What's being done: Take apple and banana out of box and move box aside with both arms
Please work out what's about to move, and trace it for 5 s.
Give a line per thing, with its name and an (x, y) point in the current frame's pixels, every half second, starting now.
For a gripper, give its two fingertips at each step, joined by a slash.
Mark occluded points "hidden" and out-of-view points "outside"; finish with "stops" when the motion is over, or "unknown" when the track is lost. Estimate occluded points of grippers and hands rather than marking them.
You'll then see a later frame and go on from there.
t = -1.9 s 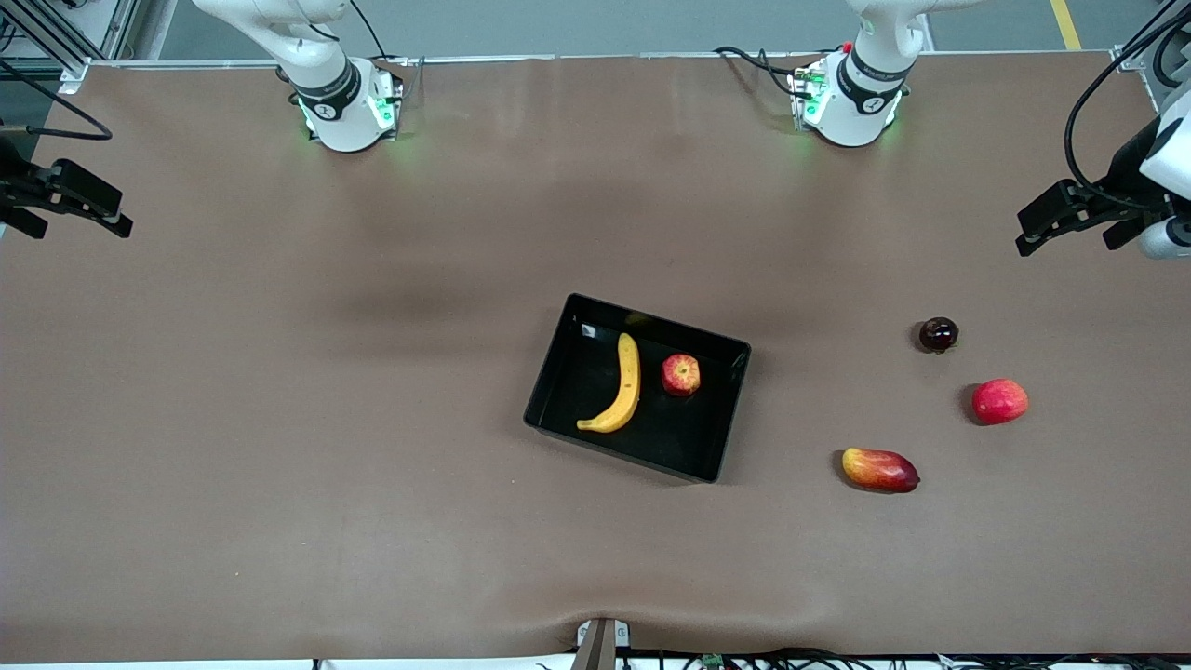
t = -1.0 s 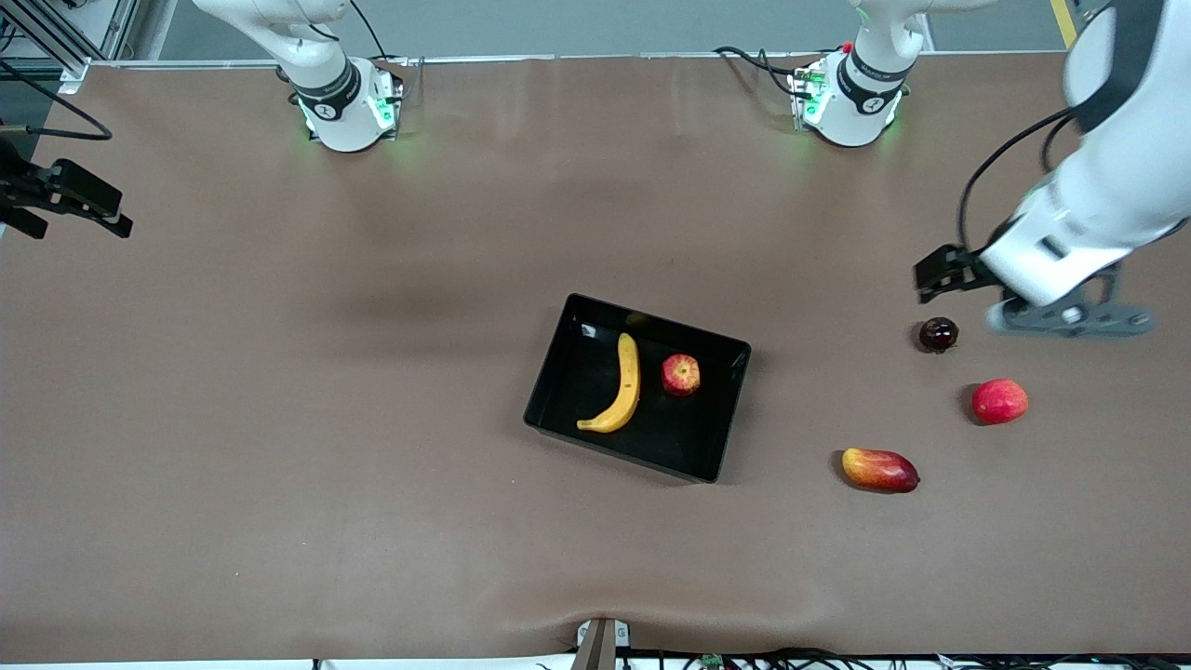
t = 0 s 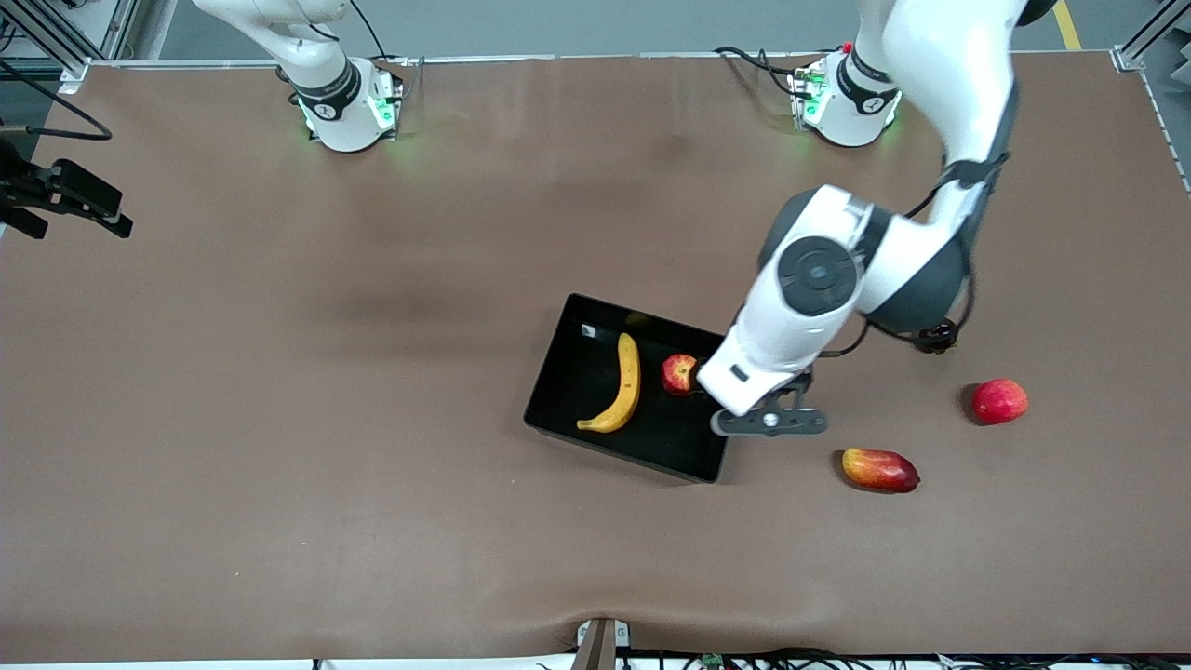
red-yellow apple: (681, 374) hidden hidden hidden (682, 375) (697, 384) (794, 395) (902, 418) (916, 422) (905, 400) (911, 397)
robot's left gripper: (706, 394)/(768, 394) (657, 423)/(713, 423) (650, 401)/(702, 399) (659, 383)/(708, 382) (663, 373)/(697, 372) (668, 387)/(705, 386) (755, 402)/(799, 398) (888, 418)/(933, 414) (898, 426)/(936, 421) (886, 403)/(921, 399) (891, 399)/(925, 395)

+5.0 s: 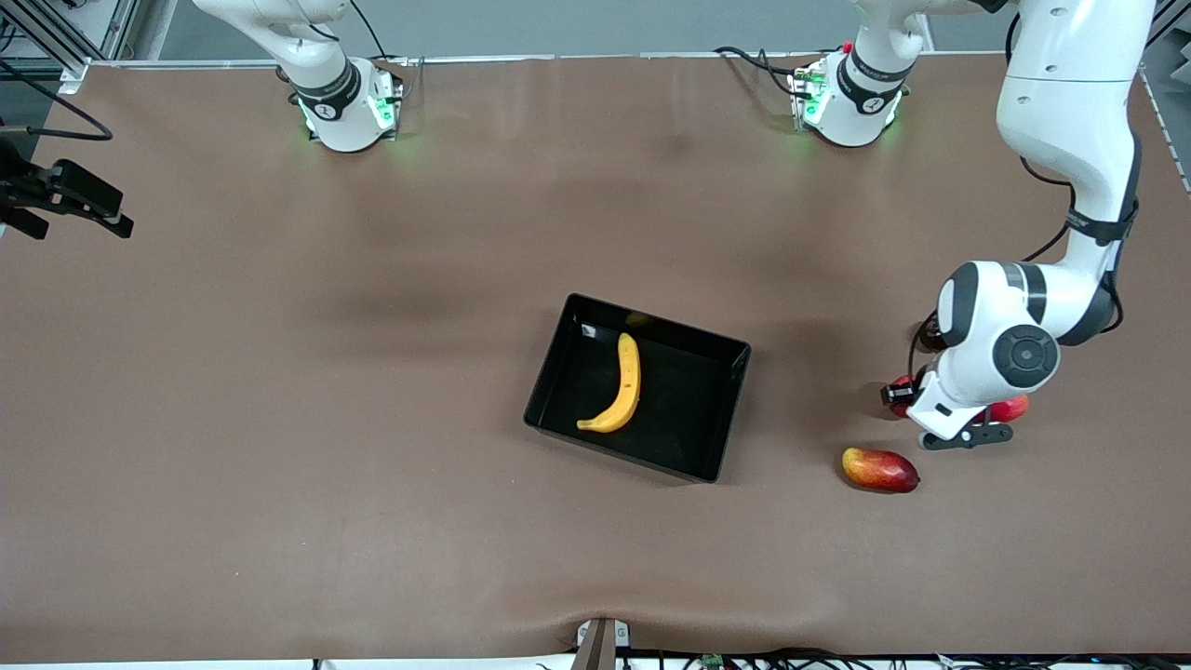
red-yellow apple: (912, 396) (923, 395) (928, 399) (933, 409) stops
robot's left gripper: (893, 400)/(927, 395) (906, 399)/(940, 393) (911, 404)/(946, 396) (917, 415)/(951, 407) (919, 433)/(969, 422) (890, 441)/(947, 433) (749, 411)/(807, 406) (659, 378)/(713, 377) (612, 375)/(663, 379) (589, 377)/(637, 383) (590, 380)/(630, 384)
robot's right gripper: (48, 232)/(127, 230) (48, 232)/(127, 230) (48, 232)/(127, 230) (48, 232)/(127, 231) (49, 233)/(128, 232) (50, 233)/(128, 232) (50, 233)/(128, 232) (66, 248)/(141, 247) (87, 265)/(158, 264) (88, 265)/(156, 267) (101, 280)/(167, 282)

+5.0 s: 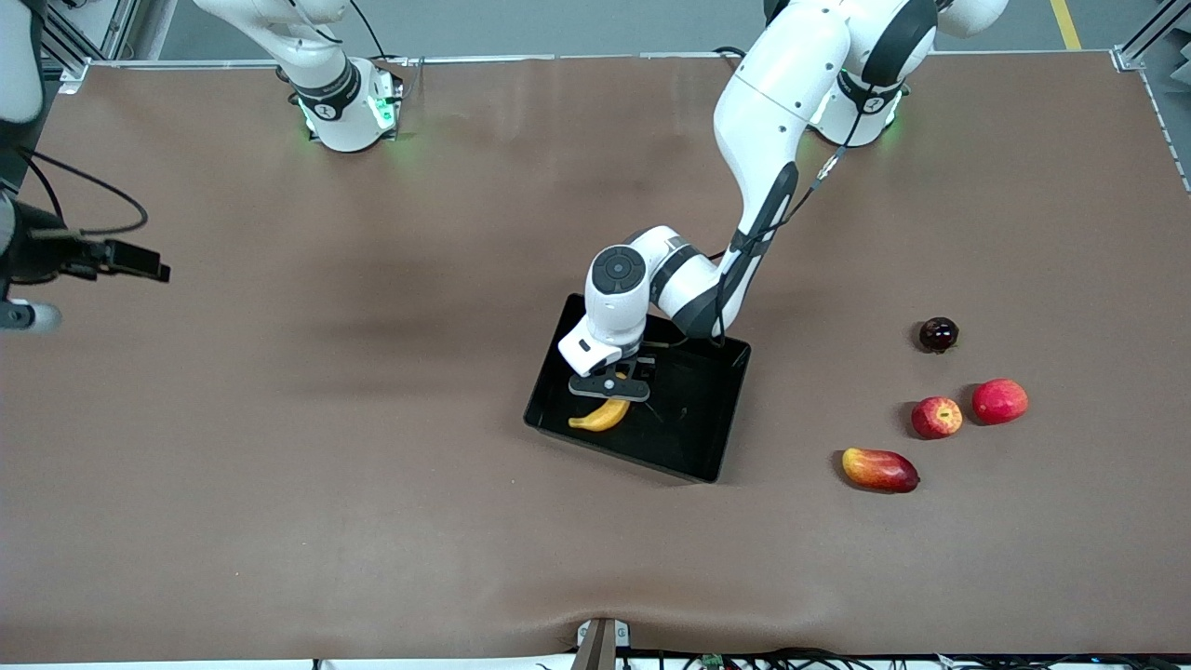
yellow banana: (612, 385) (653, 393) (694, 400) (734, 407) (842, 377) (894, 376) (890, 385) (877, 384) stops
black box: (636, 387) (636, 387) (636, 387) (636, 387) (636, 387) (636, 387) (636, 387) (621, 398) (568, 407) (478, 406) (384, 393)
robot's left gripper: (590, 379)/(632, 383) (601, 386)/(620, 387) (618, 388)/(639, 388) (729, 398)/(753, 397) (841, 372)/(865, 373) (900, 374)/(922, 376) (895, 382)/(916, 385) (882, 381)/(902, 383) (868, 380)/(891, 382) (854, 384)/(908, 390) (891, 373)/(956, 372)
robot's right gripper: (99, 275)/(165, 276) (151, 317)/(207, 317) (179, 320)/(232, 321) (299, 325)/(351, 333) (447, 331)/(498, 342) (536, 335)/(583, 346) (545, 351)/(565, 356) (555, 359)/(556, 359) (493, 375)/(494, 375) (361, 369)/(363, 370) (202, 366)/(204, 366)

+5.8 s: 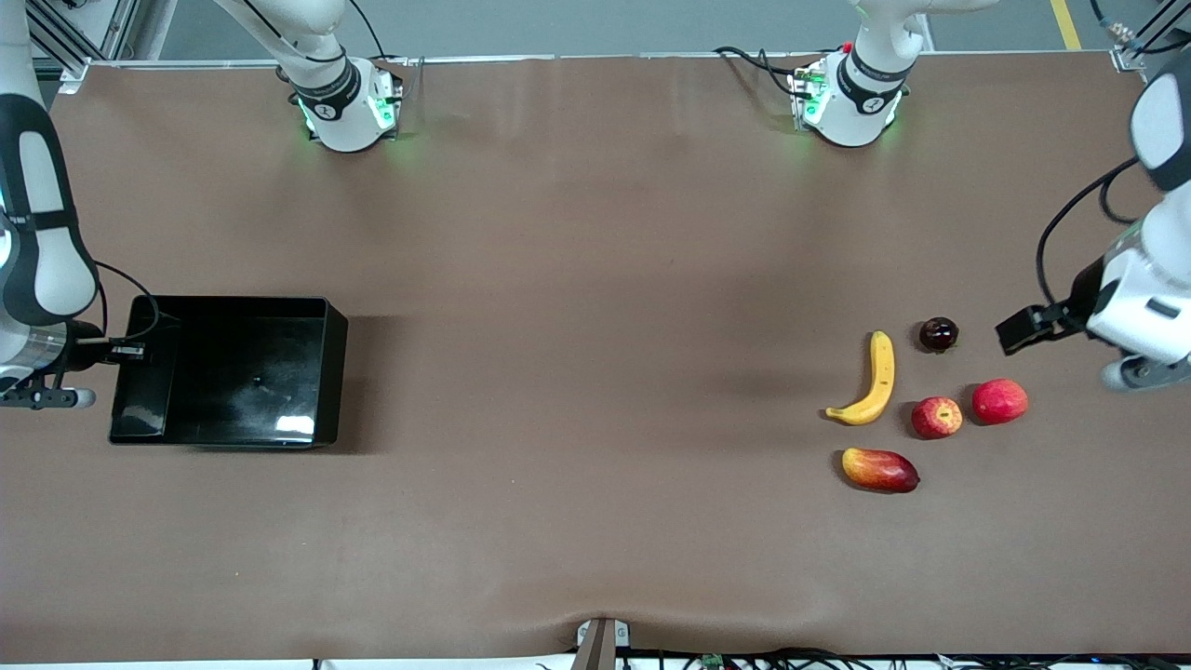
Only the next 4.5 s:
robot's left gripper: (1008, 347)/(1083, 332) (1021, 314)/(1099, 297) (1035, 307)/(1112, 289) (1042, 293)/(1120, 274) (1040, 283)/(1119, 266) (1028, 263)/(1107, 254) (1007, 239)/(1085, 232) (1011, 234)/(1090, 227) (1008, 241)/(1086, 234) (1009, 247)/(1087, 241)
robot's right gripper: (153, 360)/(155, 360) (167, 359)/(174, 359) (104, 384)/(147, 379) (66, 428)/(132, 413) (89, 364)/(156, 364) (56, 238)/(131, 243) (73, 202)/(147, 204) (72, 209)/(147, 207) (55, 210)/(134, 210) (55, 211)/(134, 211)

